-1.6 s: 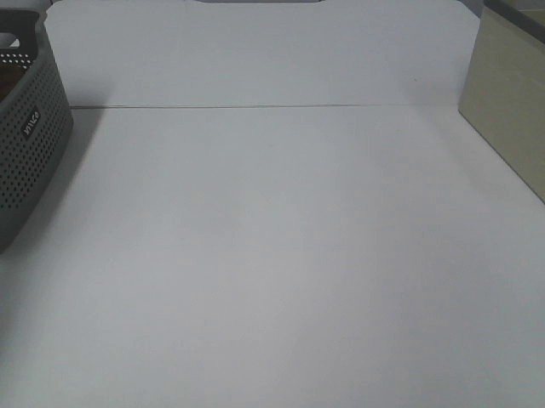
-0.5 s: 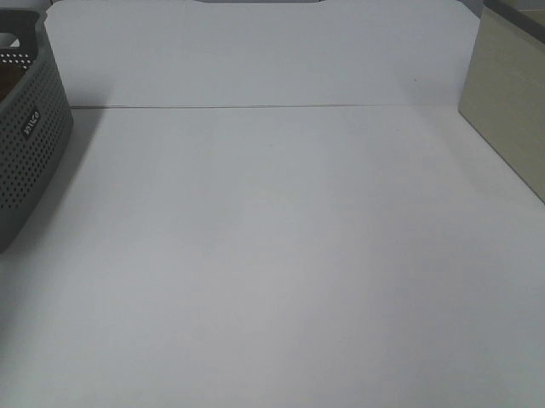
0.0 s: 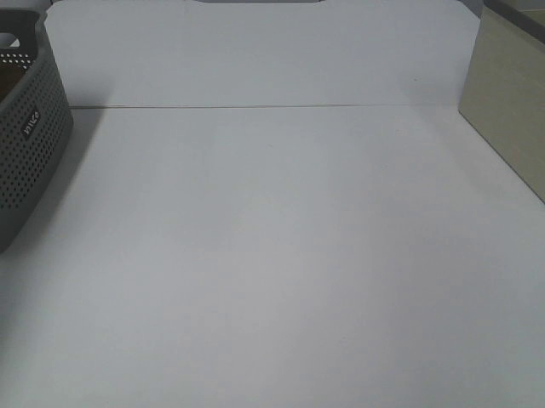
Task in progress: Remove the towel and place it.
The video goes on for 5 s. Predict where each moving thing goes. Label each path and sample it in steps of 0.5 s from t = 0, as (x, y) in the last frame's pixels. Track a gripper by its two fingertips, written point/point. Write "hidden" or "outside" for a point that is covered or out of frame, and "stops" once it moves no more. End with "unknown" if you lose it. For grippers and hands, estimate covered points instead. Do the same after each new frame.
brown towel: (9, 81) (9, 80) (10, 67) (9, 60) (34, 51) (126, 48) (135, 54) (135, 57) (136, 58) (142, 60) (132, 58)
right gripper: outside outside outside outside outside (390, 71)/(400, 25) (287, 57)/(302, 20) (230, 70)/(256, 26) (229, 82)/(248, 54) (244, 74)/(249, 65) (258, 65)/(260, 58)

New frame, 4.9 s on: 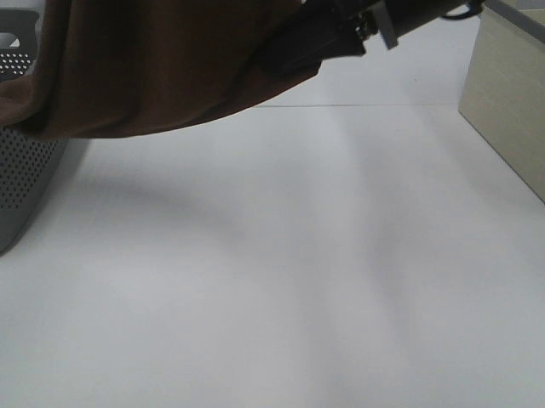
brown towel: (146, 61) (143, 58) (310, 89) (284, 94) (260, 77) (253, 65) (266, 65) (263, 69) (273, 73) (261, 73) (250, 73)

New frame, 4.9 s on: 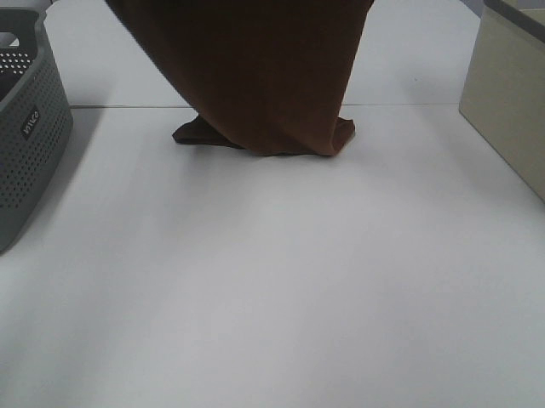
brown towel: (254, 70) (232, 97) (255, 121) (263, 192) (270, 258) (275, 290) (278, 296) (276, 295) stops

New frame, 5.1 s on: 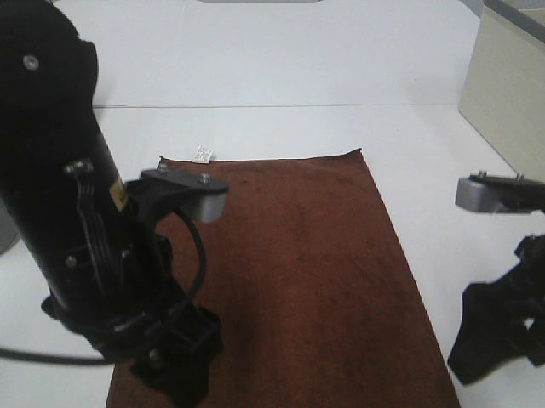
left gripper: (192, 405)/(141, 381) (145, 244)/(79, 229) (138, 180)/(67, 175) (154, 168)/(84, 170) (185, 172)/(125, 177) (193, 172)/(135, 180) (199, 170)/(144, 180) (206, 169)/(153, 180) (206, 169)/(163, 180) (186, 178)/(176, 181) (184, 171)/(178, 173)
right gripper: (456, 377)/(535, 365) (433, 219)/(505, 224) (404, 158)/(467, 164) (374, 148)/(426, 148) (353, 157)/(398, 159) (347, 164)/(390, 167) (337, 166)/(379, 167) (327, 167)/(368, 166) (324, 168)/(358, 165) (345, 169)/(353, 168) (347, 160)/(352, 159)

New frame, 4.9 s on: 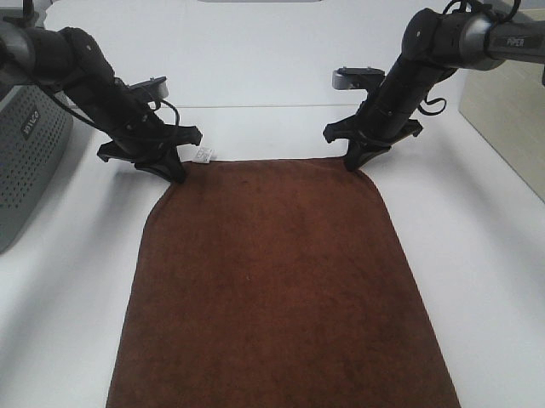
brown towel: (274, 294) (274, 281) (274, 269) (274, 260) (274, 260) (274, 261) (273, 264) (273, 268) stops
left gripper: (184, 180)/(178, 182) (184, 144)/(178, 147) (187, 111)/(181, 114) (193, 89)/(186, 93) (195, 92)/(188, 96) (197, 95)/(189, 99) (198, 104)/(191, 108) (201, 110)/(193, 114) (204, 109)/(195, 113) stops
right gripper: (347, 169)/(353, 168) (346, 134)/(352, 135) (345, 101)/(350, 104) (342, 80)/(349, 84) (342, 82)/(349, 86) (341, 84)/(348, 88) (339, 93)/(347, 97) (336, 97)/(345, 102) (334, 96)/(343, 101) (338, 96)/(350, 103) (343, 92)/(355, 101)

